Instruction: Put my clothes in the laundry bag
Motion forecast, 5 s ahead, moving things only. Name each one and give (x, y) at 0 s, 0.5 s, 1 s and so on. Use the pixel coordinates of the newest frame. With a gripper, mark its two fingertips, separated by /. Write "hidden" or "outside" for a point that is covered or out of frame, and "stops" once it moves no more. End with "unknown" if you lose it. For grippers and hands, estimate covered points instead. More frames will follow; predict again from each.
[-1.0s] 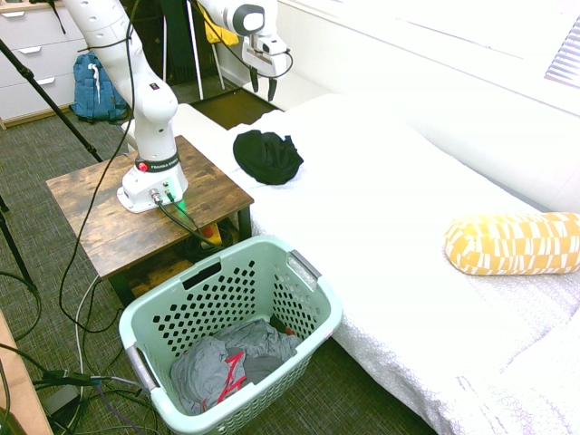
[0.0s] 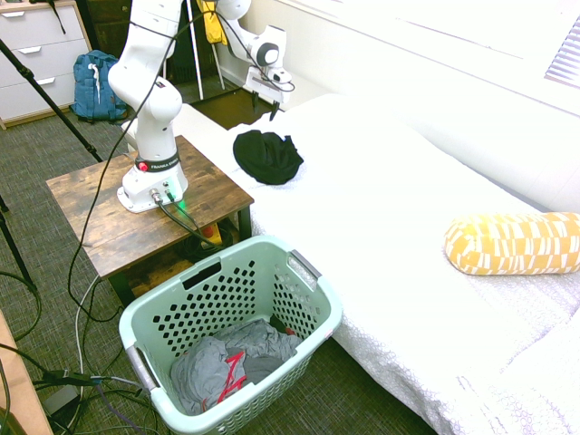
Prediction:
black garment: (268, 157) (268, 157) (267, 157) (266, 158) (266, 158) (266, 158) (276, 136) (278, 130) (270, 145) (253, 188) (233, 258)
robot gripper: (254, 110)/(271, 121) (257, 122)/(270, 129) (261, 134)/(270, 138) (264, 143)/(269, 145) (264, 142)/(267, 144) (263, 139)/(267, 140) (281, 99)/(284, 101) (288, 64)/(291, 67) (278, 45)/(278, 50) (259, 75)/(258, 81) (237, 163)/(236, 169)

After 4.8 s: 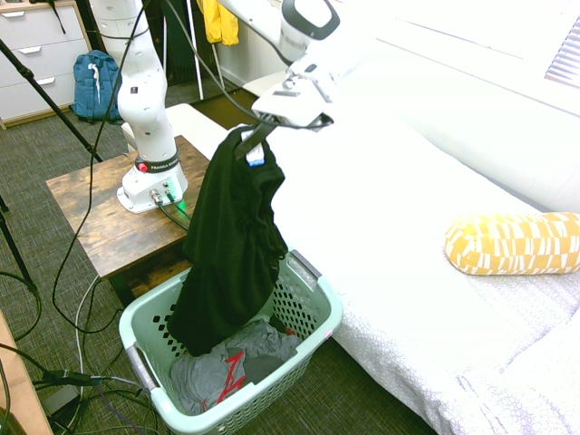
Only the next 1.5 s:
black garment: (231, 247) (237, 275) (256, 290) (259, 343)
robot gripper: (238, 151)/(237, 158) (235, 179)/(234, 186) (274, 201)/(277, 209) (331, 160)/(336, 166)

